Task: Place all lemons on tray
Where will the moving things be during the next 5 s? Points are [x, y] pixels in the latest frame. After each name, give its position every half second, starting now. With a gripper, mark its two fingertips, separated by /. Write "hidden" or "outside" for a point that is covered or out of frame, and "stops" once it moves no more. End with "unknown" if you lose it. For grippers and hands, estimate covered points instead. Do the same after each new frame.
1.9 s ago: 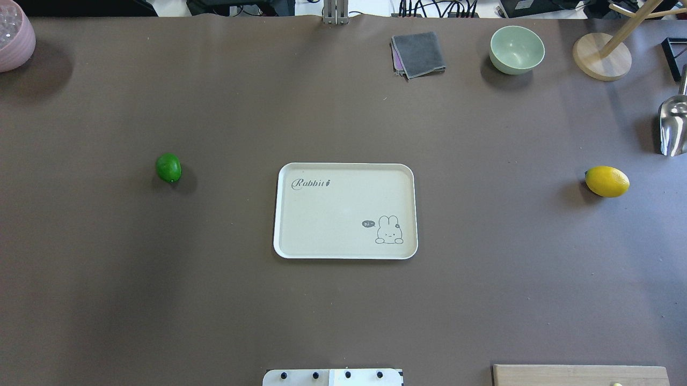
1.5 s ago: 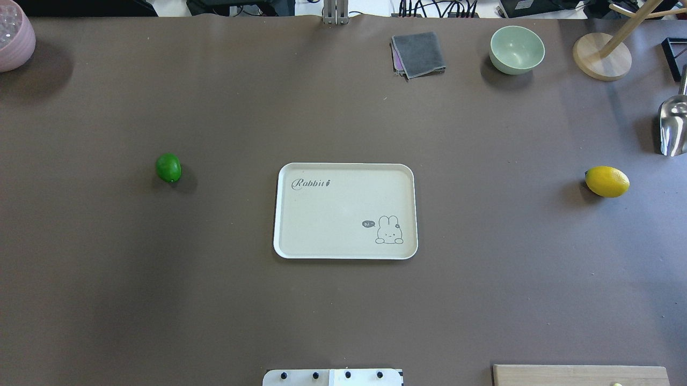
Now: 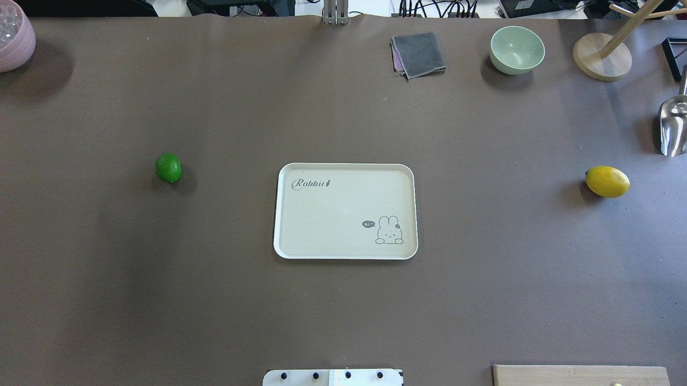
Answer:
green lime-like lemon: [169, 168] [169, 168] [169, 168] [170, 168] [175, 167] [203, 160] [251, 164] [292, 181] stops
robot's left gripper: outside [37, 123]/[65, 139] [122, 148]/[155, 152] [146, 162]/[180, 165] [159, 169]/[189, 172] [184, 160]/[203, 162] [256, 168]/[275, 167] [280, 182]/[305, 180] [227, 164]/[261, 167] [150, 147]/[181, 164] [133, 146]/[163, 165]
robot's right gripper: outside [660, 136]/outside [640, 140]/[683, 133] [641, 140]/[683, 133] [641, 140]/[683, 133] [640, 140]/[683, 132] [640, 140]/[683, 132] [641, 140]/[683, 133] [641, 141]/[681, 129] [642, 148]/[673, 121] [613, 184]/[630, 151]

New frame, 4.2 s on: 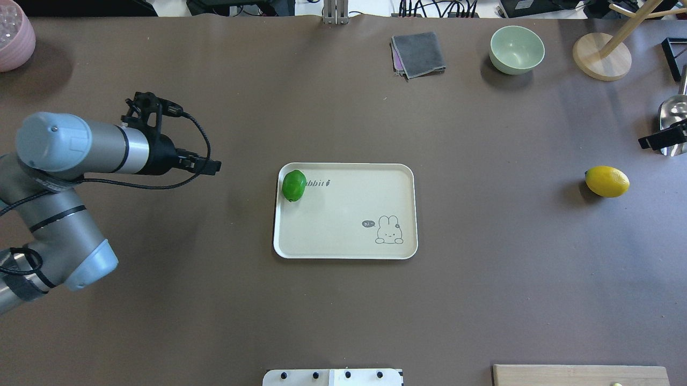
yellow lemon: [608, 181] [608, 181] [607, 181] [607, 181] [608, 176] [565, 161] [468, 171] [395, 183] [389, 185] [397, 178] [400, 176]
robot's left gripper: [184, 154]/[217, 166] [136, 146]/[166, 164] [132, 146]/[162, 164] [132, 146]/[162, 164] [134, 146]/[164, 164] [135, 145]/[165, 163] [136, 145]/[166, 163] [137, 145]/[168, 163] [138, 146]/[168, 163] [125, 142]/[156, 158] [20, 113]/[49, 133]
robot's right gripper: [643, 143]/[680, 125] [631, 164]/[654, 132] [609, 194]/[625, 162] [605, 196]/[621, 163] [605, 191]/[617, 168] [568, 173]/[586, 156] [444, 181]/[467, 176] [379, 186]/[406, 184] [378, 177]/[415, 174] [456, 160]/[490, 150] [593, 152]/[622, 135]

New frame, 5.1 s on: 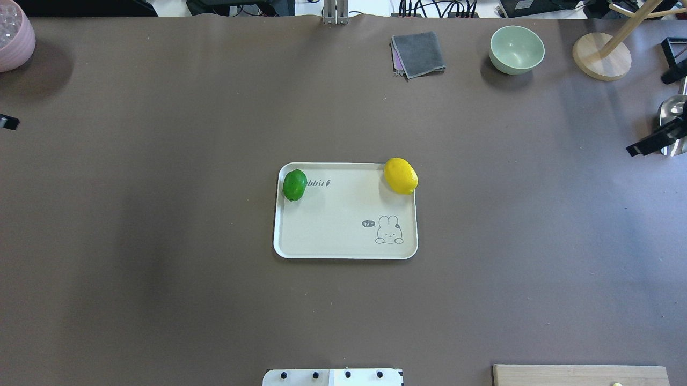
robot's left gripper: outside/[12, 124] outside outside outside outside outside outside stops
robot's right gripper: [632, 151]/[662, 132] outside outside outside outside outside outside outside outside stops

